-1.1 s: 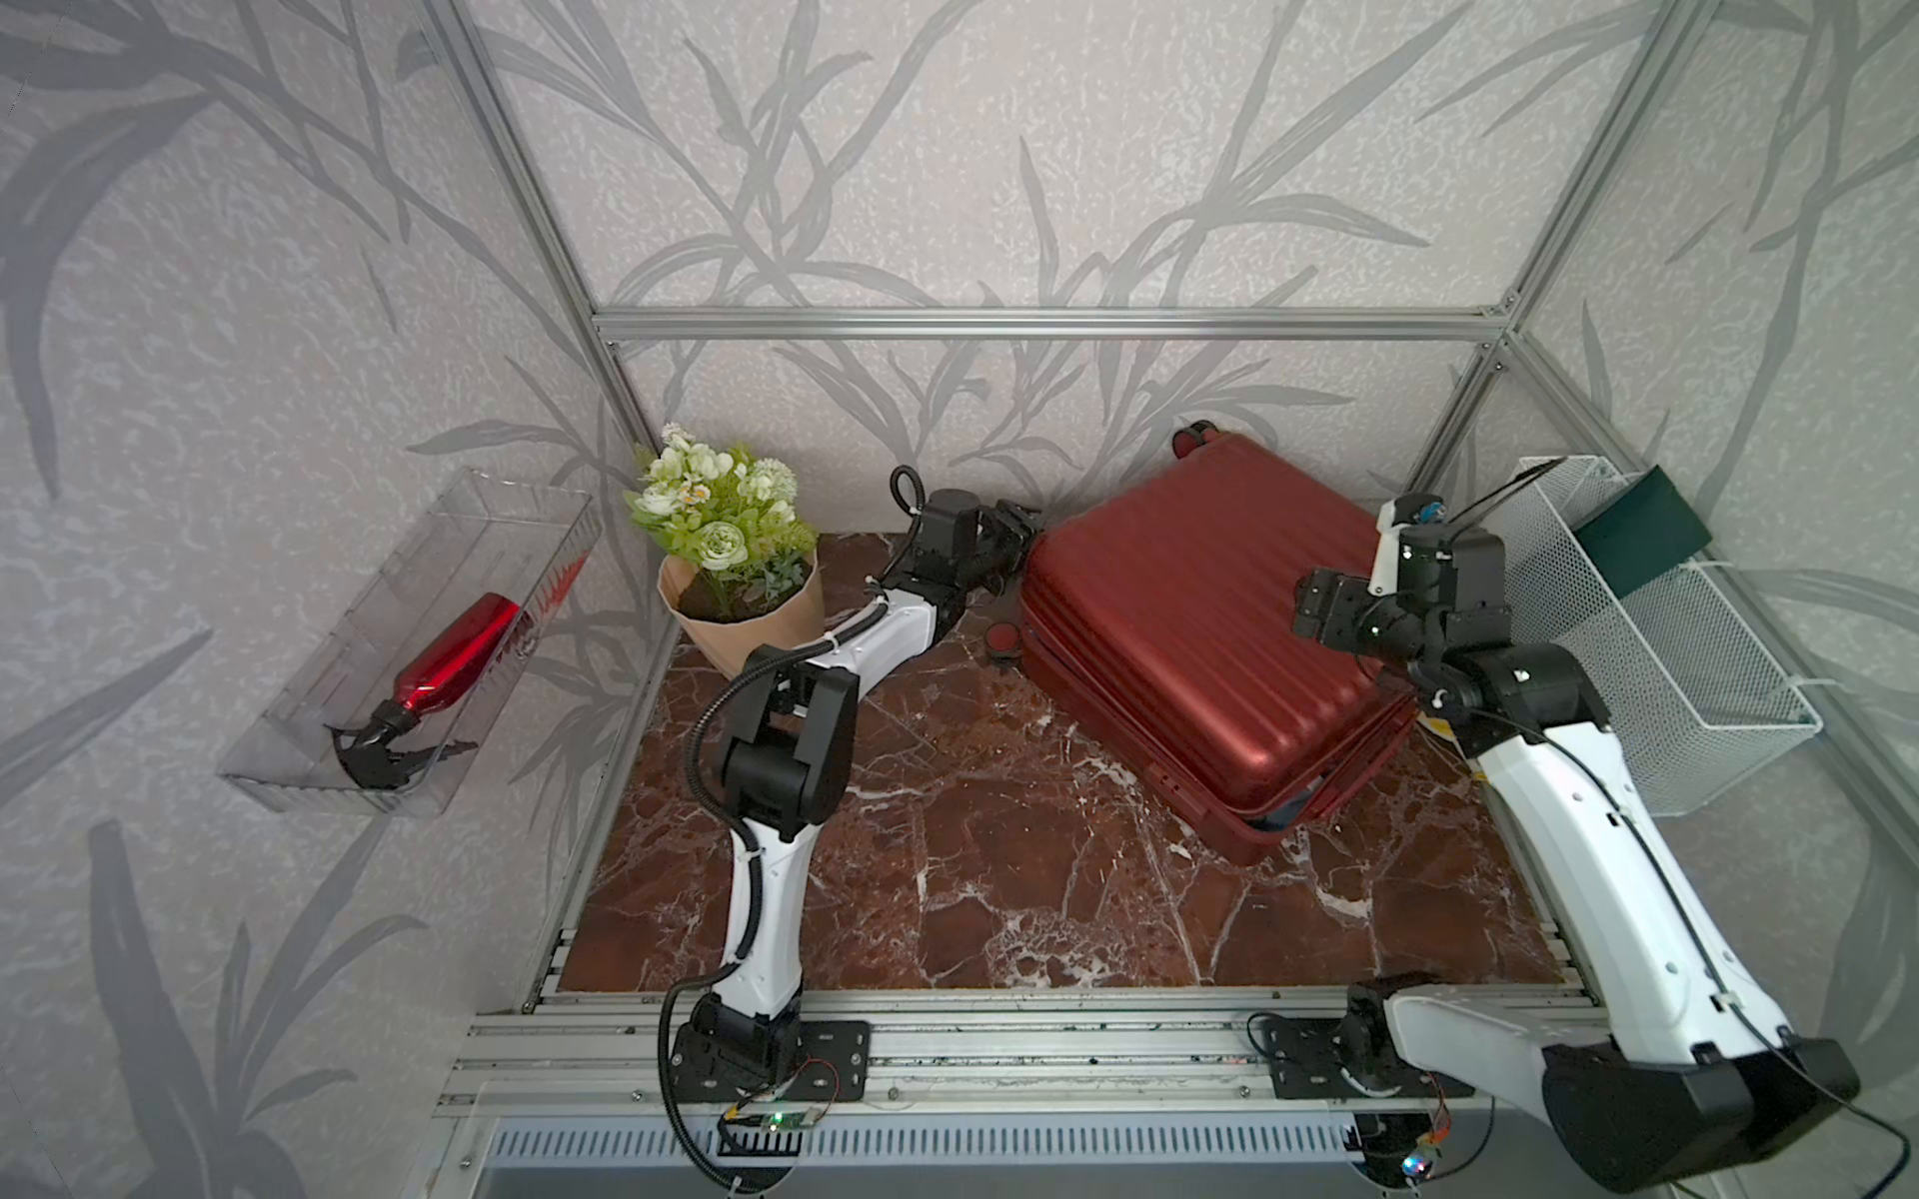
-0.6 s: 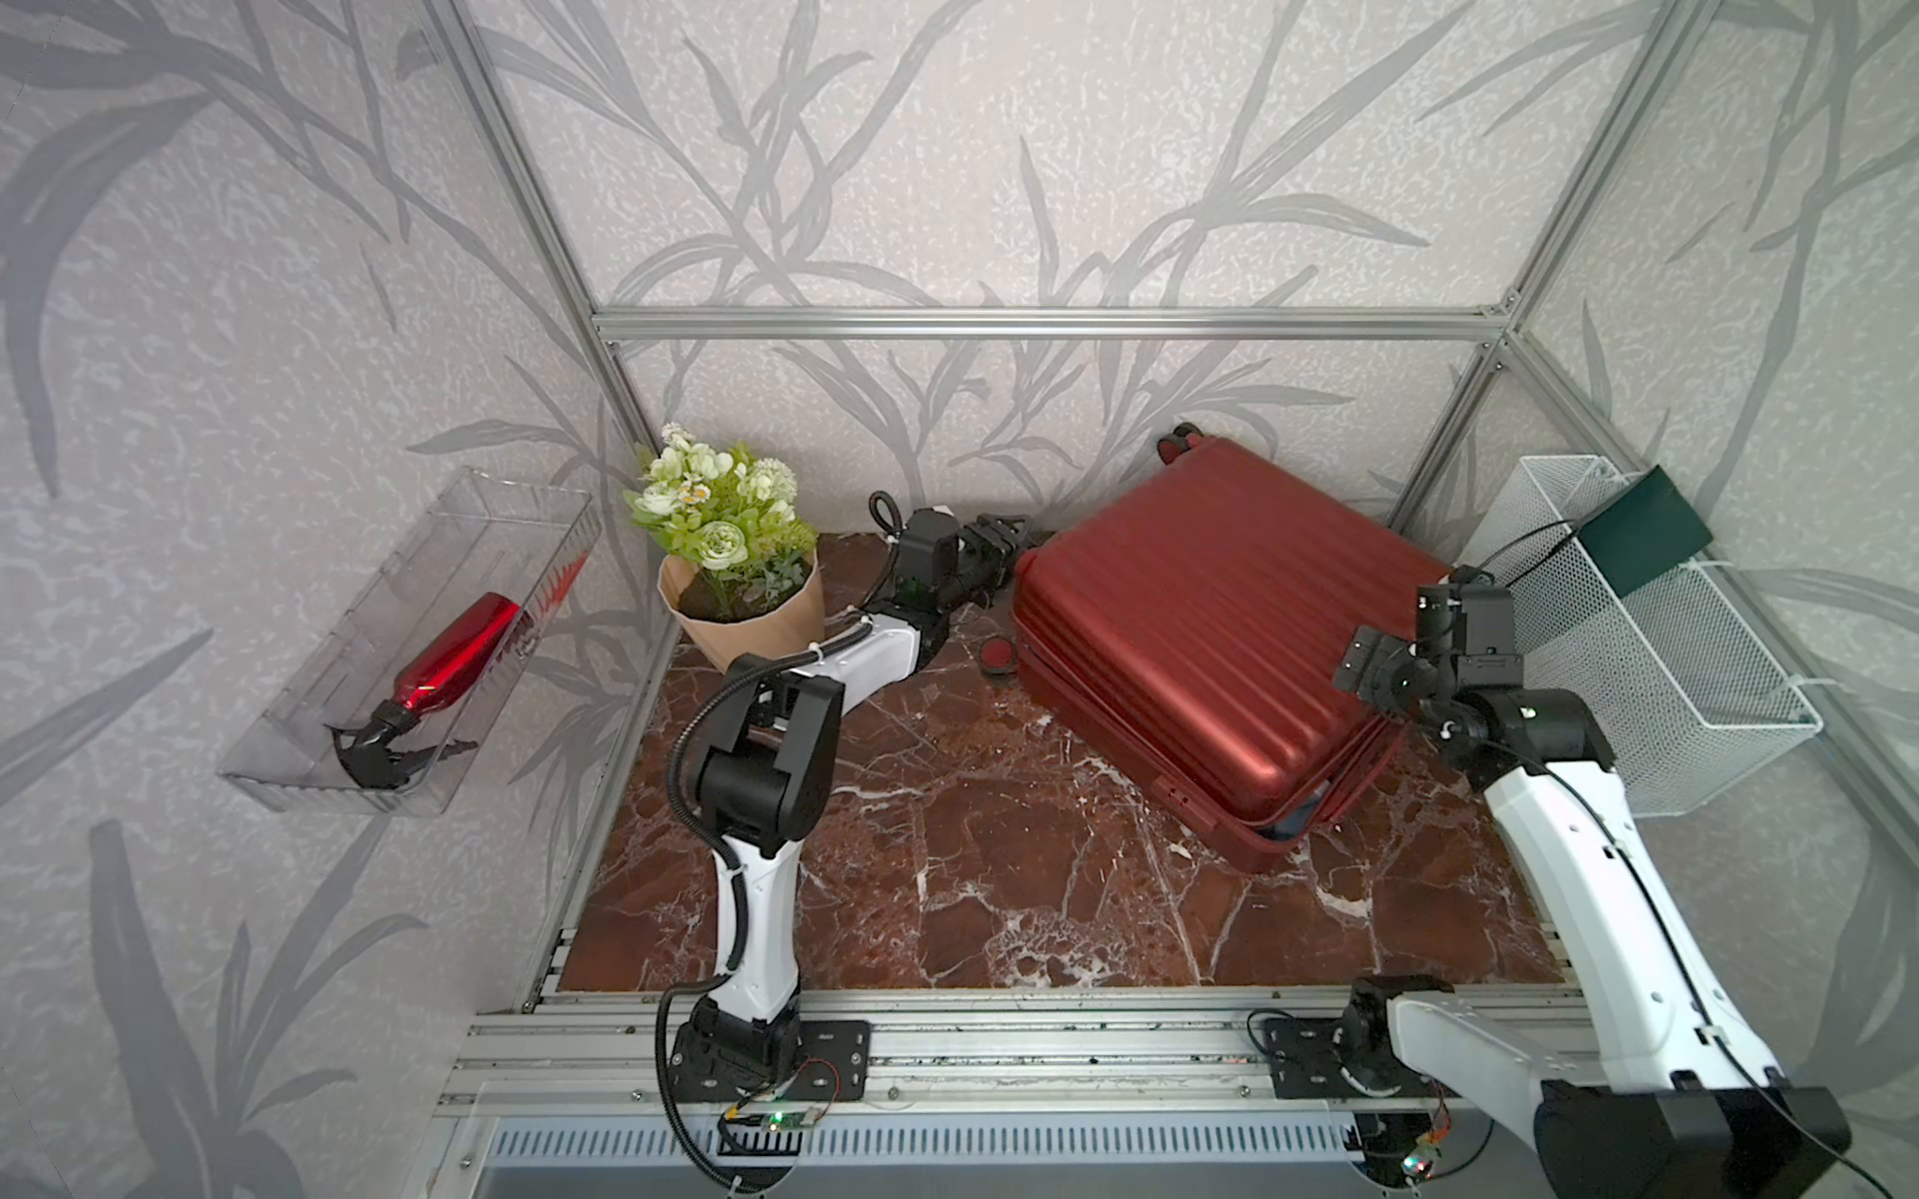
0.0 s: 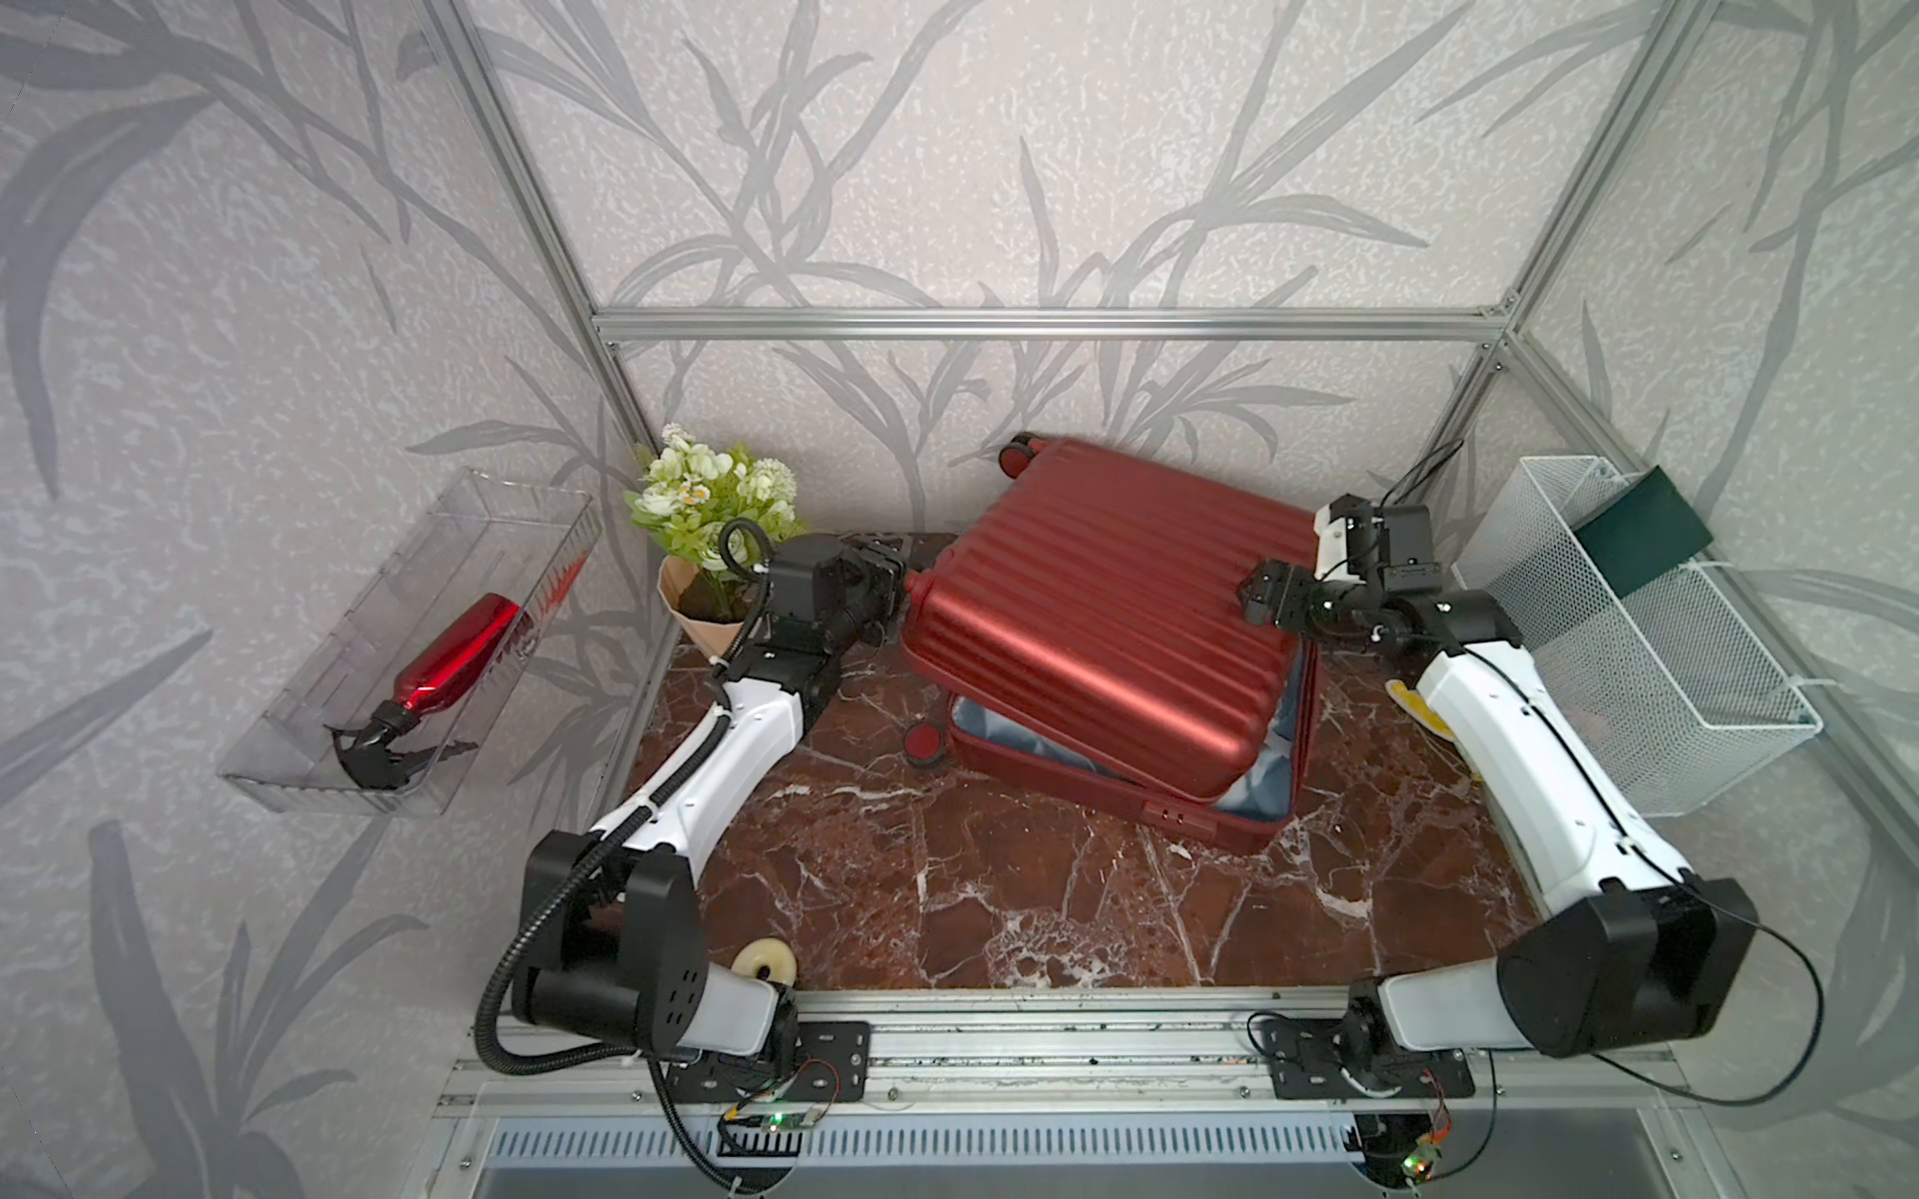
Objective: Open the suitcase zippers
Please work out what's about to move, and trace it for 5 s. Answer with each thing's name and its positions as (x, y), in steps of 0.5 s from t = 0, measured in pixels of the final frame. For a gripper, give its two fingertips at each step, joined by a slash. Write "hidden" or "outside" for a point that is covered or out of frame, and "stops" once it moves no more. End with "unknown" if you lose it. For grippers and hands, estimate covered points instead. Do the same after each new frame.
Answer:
red hard-shell suitcase: (1118, 641) (1118, 632) (1088, 632) (1078, 631) (1075, 620) (1081, 603) (1078, 570) (1076, 563) (1075, 555) (1060, 543) (1059, 543)
left gripper: (915, 570)/(908, 585) (915, 519)/(908, 537) (888, 519)/(882, 537) (867, 492)/(862, 511) (860, 453)/(858, 481) (930, 503)/(938, 547) (947, 531)/(954, 581) (952, 545)/(958, 599) (970, 514)/(974, 567) (986, 428)/(994, 479) (894, 598)/(898, 639)
right gripper: (1250, 570)/(1238, 611) (1250, 722)/(1283, 788) (1148, 857)/(1187, 908) (1090, 710)/(1099, 750) (1088, 555)/(1097, 602) (1098, 512)/(1110, 567) (1091, 423)/(1101, 480) (1088, 407)/(1102, 464) (1106, 384)/(1117, 435) (1092, 443)/(1113, 494) (1224, 605)/(1225, 643)

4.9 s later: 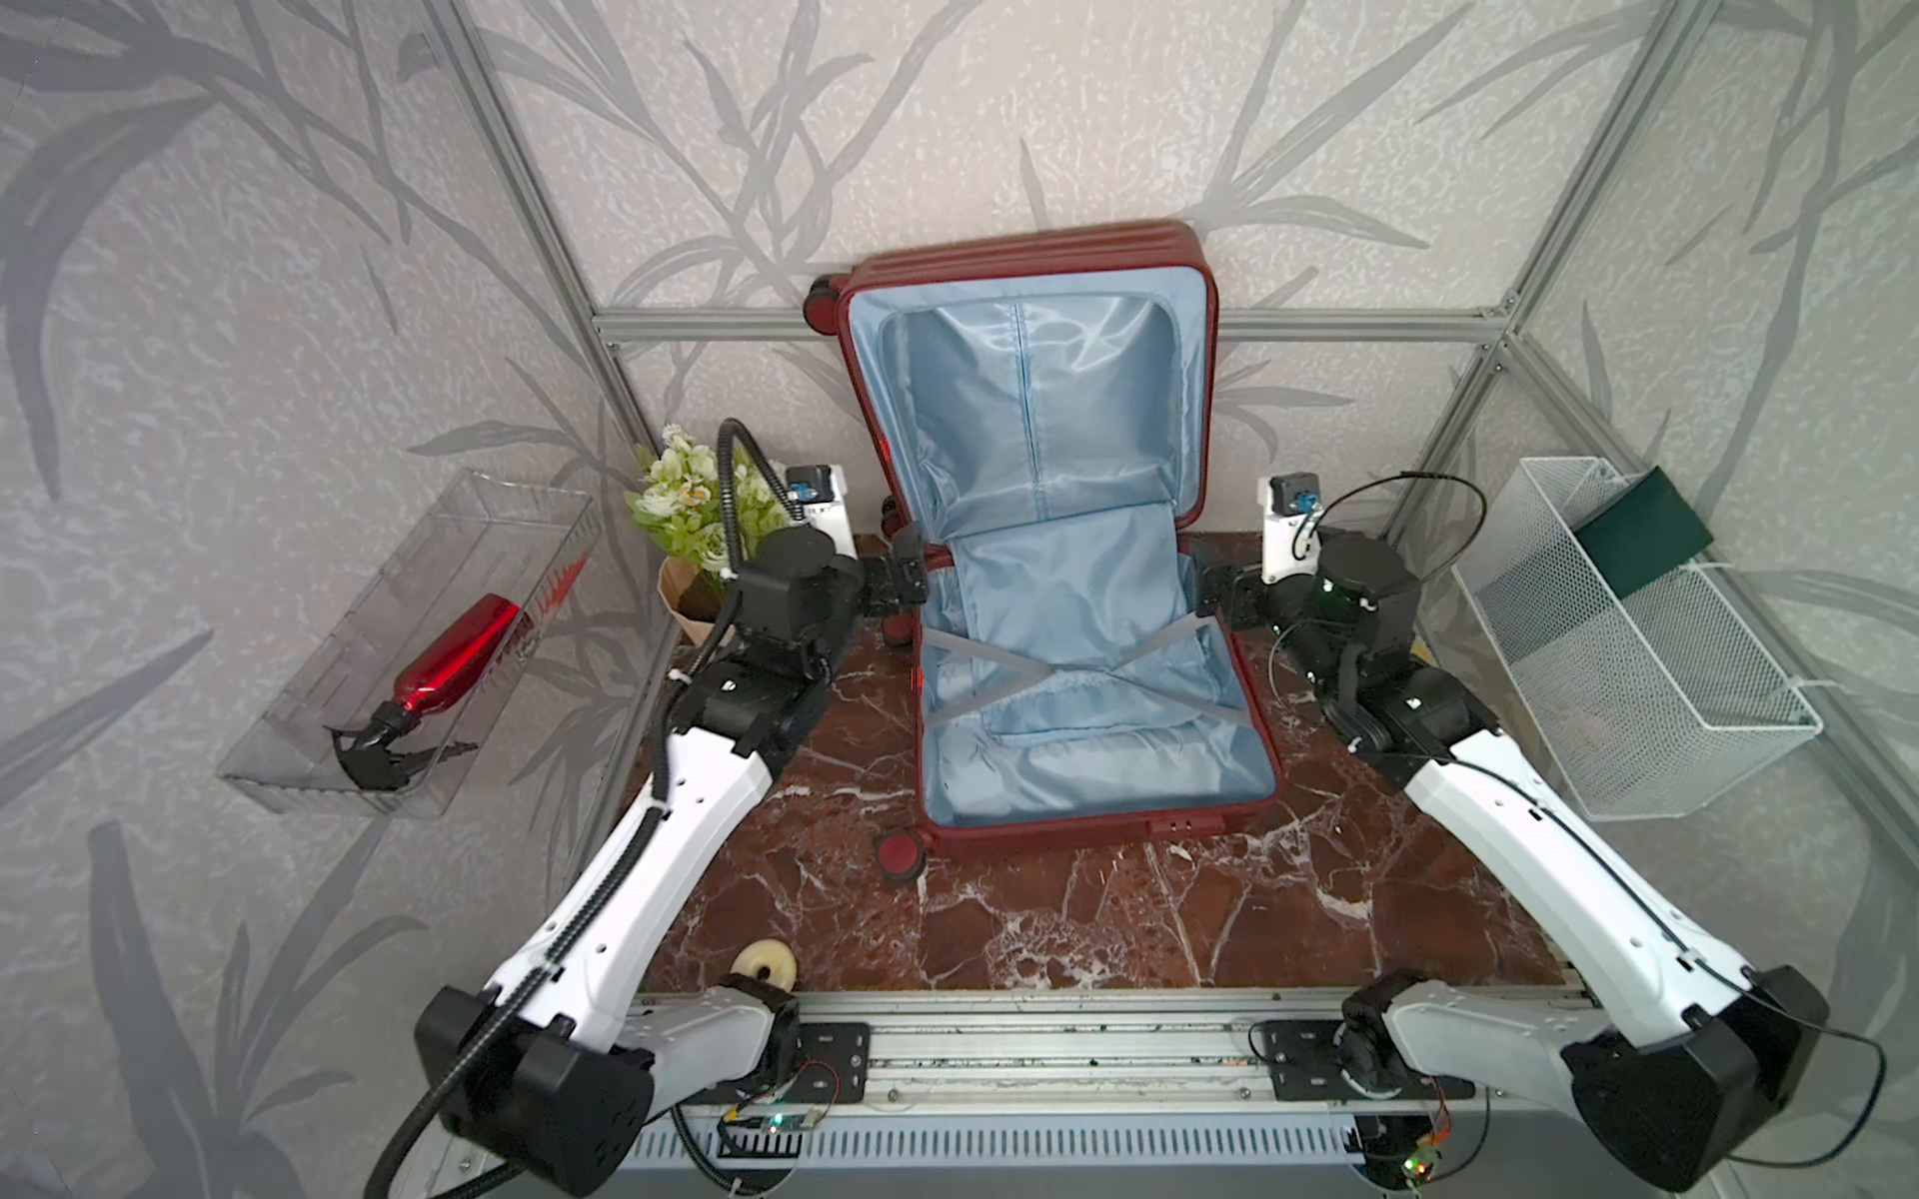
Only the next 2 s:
left gripper: (921, 561)/(924, 602) (820, 701)/(828, 737) (838, 714)/(844, 750) stops
right gripper: (1202, 573)/(1205, 611) (1282, 694)/(1279, 730) (1274, 742)/(1276, 780) (1258, 728)/(1261, 770) (1256, 723)/(1262, 765)

